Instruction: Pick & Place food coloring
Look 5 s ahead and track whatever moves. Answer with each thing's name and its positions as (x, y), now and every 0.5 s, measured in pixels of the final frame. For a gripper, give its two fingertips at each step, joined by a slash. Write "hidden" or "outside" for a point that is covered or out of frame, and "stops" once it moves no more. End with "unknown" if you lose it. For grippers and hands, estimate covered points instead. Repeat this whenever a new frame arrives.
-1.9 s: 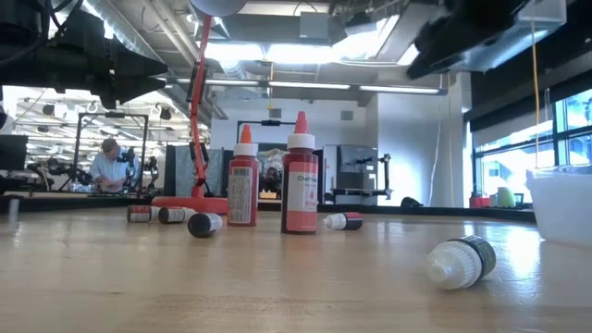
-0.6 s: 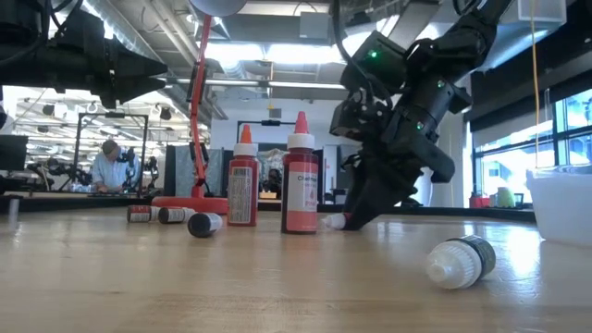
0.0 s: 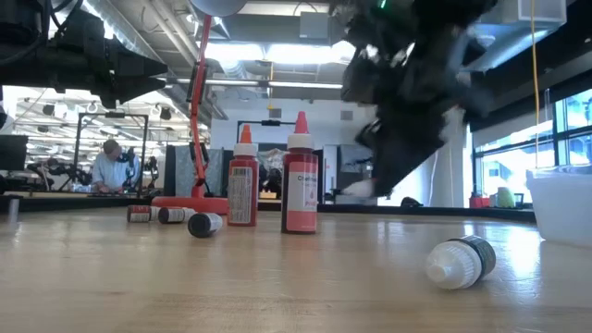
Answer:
small red-labelled bottle with white cap: (365, 188) (556, 96) hidden hidden hidden hidden hidden hidden hidden hidden hidden
robot's right gripper: (381, 191)/(375, 192) (585, 98)/(570, 107) outside outside outside (556, 114)/(528, 117) (464, 80)/(426, 83) (484, 161)/(427, 167) (517, 212)/(444, 216) (499, 237)/(432, 237) (514, 269)/(447, 270)

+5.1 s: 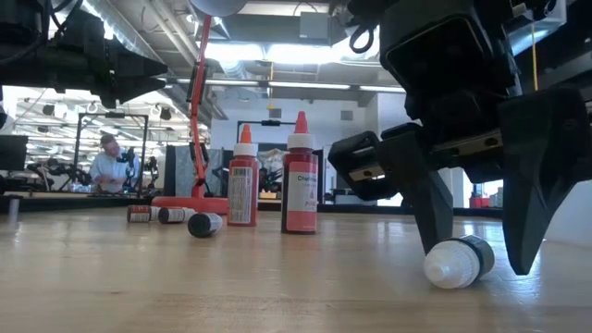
robot's left gripper: (165, 83)/(168, 70) (165, 83)/(168, 70) (165, 84)/(168, 71) (165, 84)/(168, 71) (165, 84)/(168, 71) (165, 84)/(168, 71) (165, 84)/(168, 71) (165, 83)/(168, 72) (168, 65)/(146, 44) (199, 24)/outside (199, 53)/(159, 1)
robot's right gripper: (514, 270)/(447, 270) (494, 272)/(444, 271) (479, 186)/(453, 190) outside outside outside outside (503, 14)/(485, 8) (500, 13)/(485, 18) outside outside

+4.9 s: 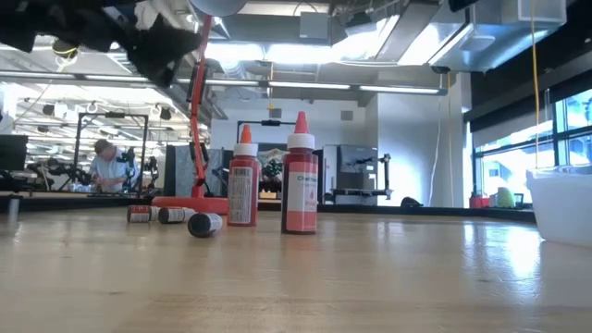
robot's left gripper: (202, 42)/outside (214, 73)/(186, 34) (222, 88)/(207, 63) (225, 138)/(225, 116) (256, 154)/(253, 137) (279, 160)/(279, 146) stops
robot's right gripper: outside (369, 33)/(364, 44) (330, 102)/(331, 107) (326, 113)/(321, 118) (312, 131)/(308, 134) (306, 131)/(302, 135) (305, 132)/(301, 135) (306, 136)/(303, 139) (308, 136)/(301, 138) (305, 130)/(299, 137) (298, 151)/(294, 153)

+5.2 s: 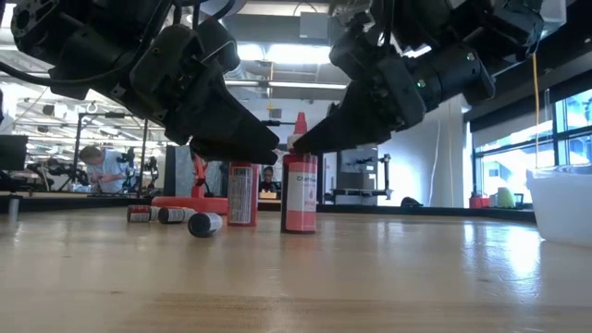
squeeze bottle with pink nozzle: (300, 178) (300, 176) (403, 147) (507, 117) (571, 122) (573, 161) (574, 178) (578, 179) (579, 179) (582, 179) (586, 179)
robot's right gripper: (296, 148)/(292, 151) (294, 142)/(292, 144) (428, 5)/(417, 20) (534, 37)/(523, 47) (561, 91)/(550, 95) (562, 135)/(553, 133) (567, 151)/(559, 147) (573, 155)/(564, 150) (576, 157)/(564, 150) (576, 158)/(562, 149) (575, 138)/(562, 128)

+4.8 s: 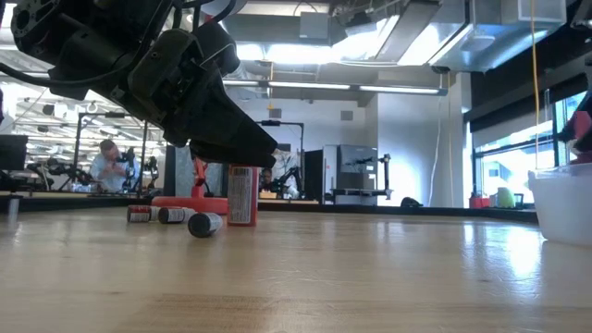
robot's left gripper: (276, 164)/(277, 151) (276, 164)/(277, 151) (243, 127)/(216, 79) (221, 153)/(223, 146) (226, 151)/(236, 146) (227, 151)/(236, 146) (229, 153)/(238, 146) (238, 151)/(246, 147) (246, 160)/(254, 157) (258, 160)/(265, 159) (264, 154)/(268, 153)
robot's right gripper: (576, 147)/(562, 138) (562, 112)/(551, 103) (518, 55)/(511, 54) (497, 64)/(495, 62) (492, 68)/(490, 63) (484, 61)/(483, 58) (480, 65)/(480, 63) stops

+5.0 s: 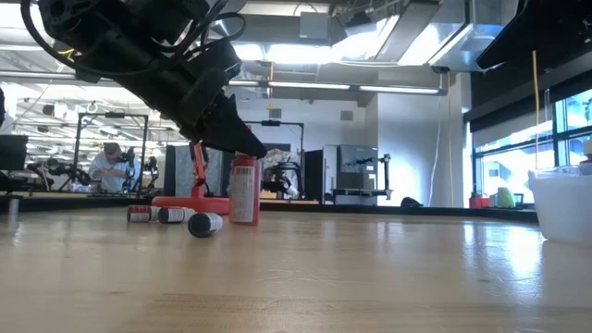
squeeze bottle with orange nozzle: (245, 179) (332, 112) (389, 154) (410, 183) (411, 183) (411, 183) (411, 183) (411, 183) (411, 183) (413, 182) (423, 142)
robot's left gripper: (264, 154)/(268, 153) (335, 80)/(341, 73) (419, 134)/(429, 130) (419, 159)/(430, 155) (420, 152)/(436, 148) (337, 127)/(344, 121) (290, 135)/(296, 123) (282, 135)/(286, 121) stops
robot's right gripper: (480, 65)/(479, 63) (483, 68)/(481, 63) (493, 74)/(491, 71) (506, 84)/(502, 80) (507, 85)/(503, 82) (487, 82)/(478, 92) (425, 67)/(408, 80) (409, 125)/(395, 130) (414, 159)/(399, 161) (415, 162)/(407, 162) (426, 120)/(417, 124)

